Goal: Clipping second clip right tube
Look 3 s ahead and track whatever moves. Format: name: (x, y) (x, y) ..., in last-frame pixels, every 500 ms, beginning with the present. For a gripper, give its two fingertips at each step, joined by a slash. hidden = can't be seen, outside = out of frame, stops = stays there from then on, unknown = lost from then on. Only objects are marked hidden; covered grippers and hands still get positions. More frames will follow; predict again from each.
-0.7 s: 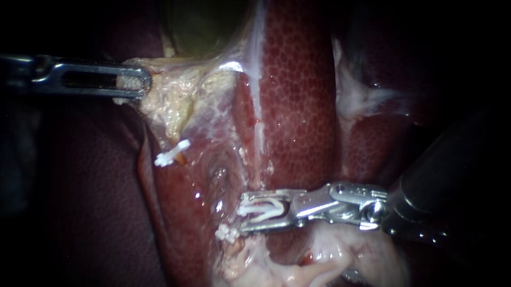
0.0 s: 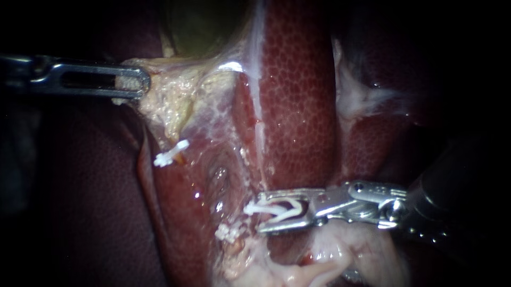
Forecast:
white surgical clip: (281, 210) (304, 192) (283, 196) (264, 200) (252, 203) (245, 204) (239, 205)
right gripper: (260, 196)/(259, 230) (283, 179)/(279, 213) (264, 182)/(260, 217) (246, 186)/(243, 221) (233, 192)/(232, 220) (225, 199)/(225, 215) (219, 204)/(220, 210)

